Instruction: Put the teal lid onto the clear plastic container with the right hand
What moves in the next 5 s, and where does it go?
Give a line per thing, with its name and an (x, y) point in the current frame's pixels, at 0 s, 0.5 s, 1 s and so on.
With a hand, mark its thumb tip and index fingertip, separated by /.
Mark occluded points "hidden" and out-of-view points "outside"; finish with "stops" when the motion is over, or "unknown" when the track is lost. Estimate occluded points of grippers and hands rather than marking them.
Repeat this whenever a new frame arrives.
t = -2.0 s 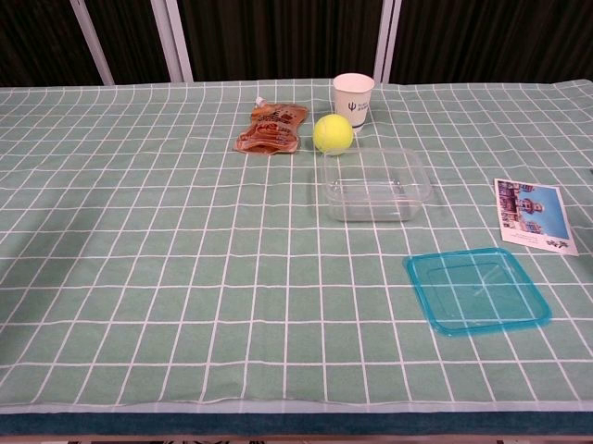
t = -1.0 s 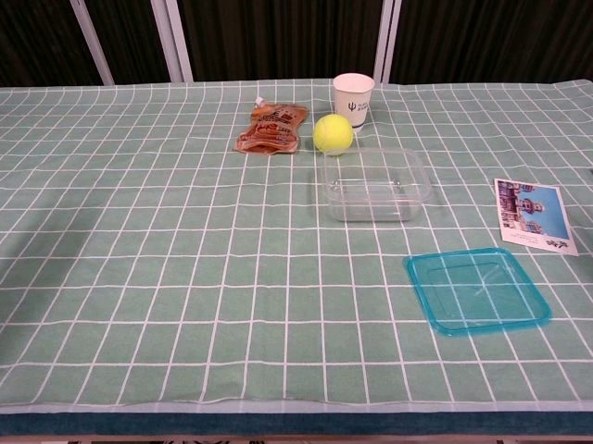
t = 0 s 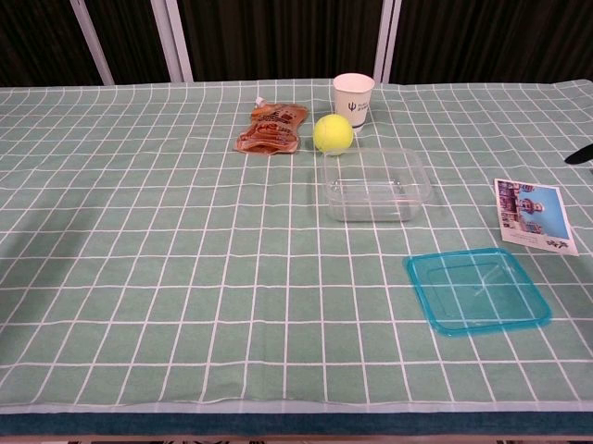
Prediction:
right robot hand: (591, 273)/(565, 161) (579, 307)/(504, 203) (524, 322)/(458, 218) (505, 326)/(457, 238) (496, 328)/(449, 242) (492, 323)/(447, 240) (494, 327)/(451, 244) (496, 331)/(453, 248) (495, 332)/(452, 250) stops

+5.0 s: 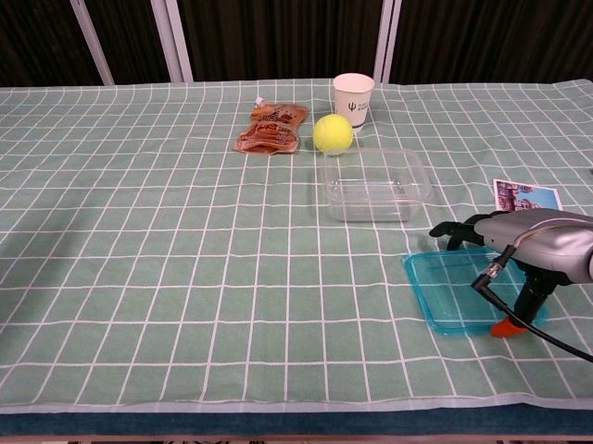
teal plastic lid: (474, 290) (470, 286) (470, 280) (475, 272) (510, 238) (533, 178) (489, 141) (435, 125) (412, 142) (391, 156) (379, 161)
right robot hand: (490, 331)/(448, 249) (486, 327)/(446, 244) (485, 321)/(445, 240) (490, 313)/(449, 230) (529, 279)/(480, 194) (555, 217)/(505, 140) (501, 172)/(464, 109) (440, 153)/(418, 98) (416, 167)/(399, 117) (395, 182)/(381, 131) (383, 187)/(369, 136)

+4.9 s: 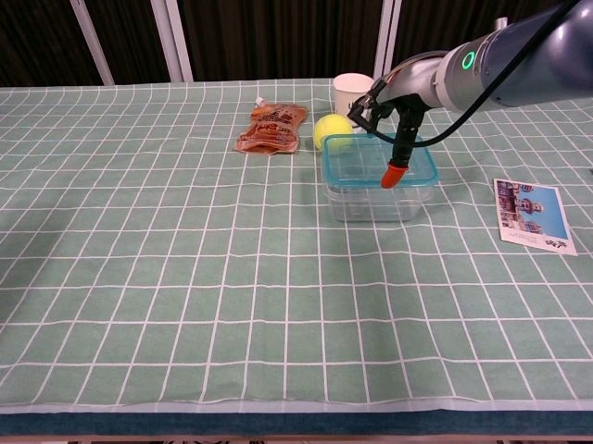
right robot hand: (384, 186)/(370, 135) (380, 191)/(367, 139) (378, 192)/(365, 140) (376, 195)/(364, 143) (376, 196)/(365, 143) (377, 196)/(366, 143) (378, 197)/(367, 143) (380, 193)/(370, 140) (383, 189)/(372, 133) (394, 173)/(382, 121) (426, 145)/(416, 118)

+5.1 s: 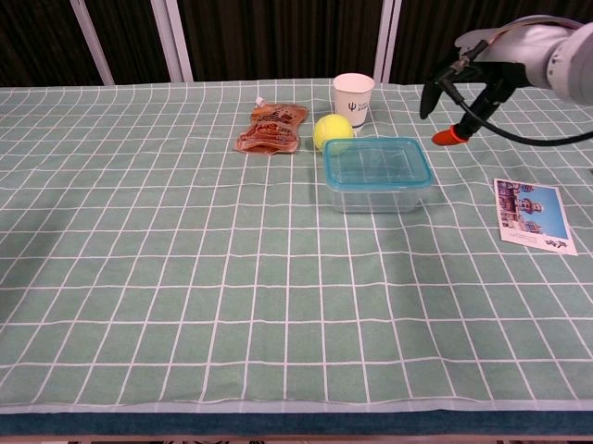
right robot hand: (433, 140)/(423, 117) (485, 139)/(485, 138) (452, 153)/(454, 151) (416, 159)/(418, 157) (405, 171)/(407, 170) (406, 181)/(408, 179) (405, 183)/(406, 181) (401, 177)/(402, 175) (401, 151)/(402, 150) (400, 128)/(402, 127) (396, 138)/(398, 136)

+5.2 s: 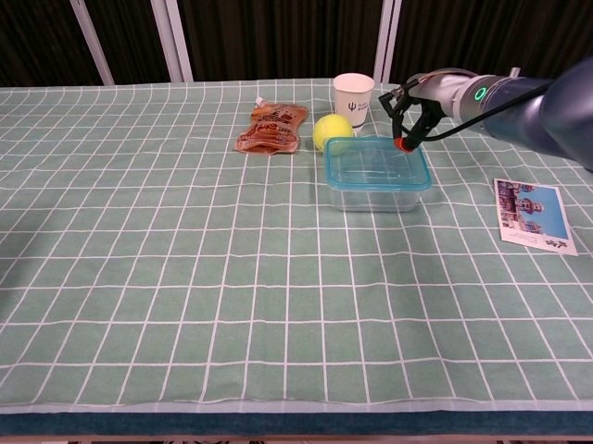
right robot hand: (395, 141)/(397, 140) (398, 146)/(400, 144) (401, 149)/(403, 147) (396, 150)/(398, 148) (394, 151)/(396, 149) (389, 137)/(391, 135) (379, 110)/(381, 108) (351, 110)/(354, 109) (330, 118)/(333, 116) (322, 124)/(325, 122) (323, 131)/(326, 129)

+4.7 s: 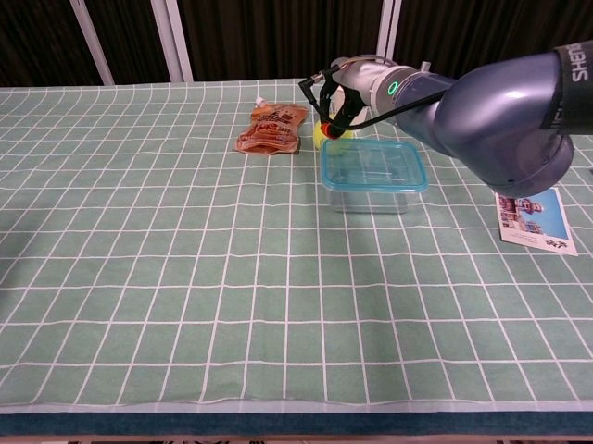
right robot hand: (322, 126)/(324, 124) (325, 135)/(327, 133) (328, 140)/(331, 138) (330, 144)/(332, 143) (329, 147)/(332, 145) (329, 148)/(332, 146) (329, 149)/(332, 147) (332, 151)/(334, 149) (336, 152)/(339, 150) (356, 106)/(359, 88) (471, 51)/(484, 14)

